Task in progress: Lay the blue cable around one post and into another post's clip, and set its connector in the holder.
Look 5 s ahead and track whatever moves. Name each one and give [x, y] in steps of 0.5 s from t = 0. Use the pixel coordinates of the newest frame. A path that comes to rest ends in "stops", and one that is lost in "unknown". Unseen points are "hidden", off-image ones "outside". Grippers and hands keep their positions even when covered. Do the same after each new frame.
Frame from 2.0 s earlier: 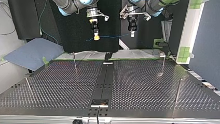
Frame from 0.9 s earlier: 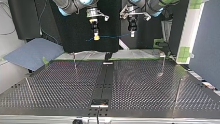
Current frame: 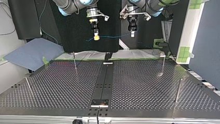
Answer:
blue cable: [126, 35] [126, 35] [126, 35] [126, 35] [126, 35] [126, 34] [127, 33] [127, 33] [129, 36] [133, 40] [138, 45]
robot's left gripper: [132, 36] [132, 36] [132, 36] [132, 36] [133, 36] [133, 36] [134, 34] [134, 35] [136, 38] [143, 43] [151, 47]
robot's right gripper: [97, 37] [97, 37] [97, 37] [97, 37] [96, 38] [96, 37] [96, 37] [96, 36] [96, 36] [96, 44] [97, 49]

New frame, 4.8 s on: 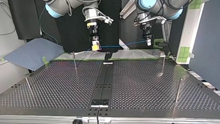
blue cable: [136, 42] [141, 48] [147, 54] [154, 59] [160, 65] [168, 73] [174, 80] [174, 85] [171, 87] [167, 87] [163, 86]
robot's left gripper: [149, 44] [154, 50] [165, 57] [179, 64] [187, 70] [202, 84] outside [217, 97] [204, 97] [192, 93] [183, 87]
robot's right gripper: [96, 47] [100, 51] [104, 55] [109, 57] [115, 61] [118, 67] [123, 72] [124, 77] [123, 80] [120, 79] [118, 73]

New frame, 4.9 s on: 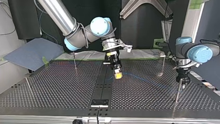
blue cable: [164, 86] [162, 84] [159, 83] [155, 82] [151, 80] [148, 76] [144, 74] [142, 74] [141, 74] [140, 74] [139, 73]
robot's left gripper: [184, 88] [177, 83] [179, 82] [176, 82] stops
robot's right gripper: [118, 74] [117, 69] [108, 65] [98, 63] [86, 59] [79, 51] [75, 43] [70, 37] [67, 36] [61, 41] [55, 40]

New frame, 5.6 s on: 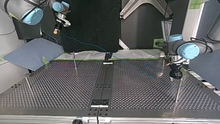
blue cable: [138, 69] [139, 70] [140, 72] [140, 75] [141, 78] [141, 77] [142, 76] [143, 76] stops
robot's right gripper: [57, 32] [61, 33] [62, 38] [59, 43] [55, 48] [56, 45] [59, 46] [64, 46] [65, 49] stops

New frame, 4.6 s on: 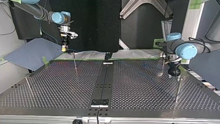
robot's left gripper: [175, 79] [175, 77] [174, 72] [180, 74] [185, 78] [181, 81] [170, 82] [172, 77] [170, 72] [166, 66] [173, 71]

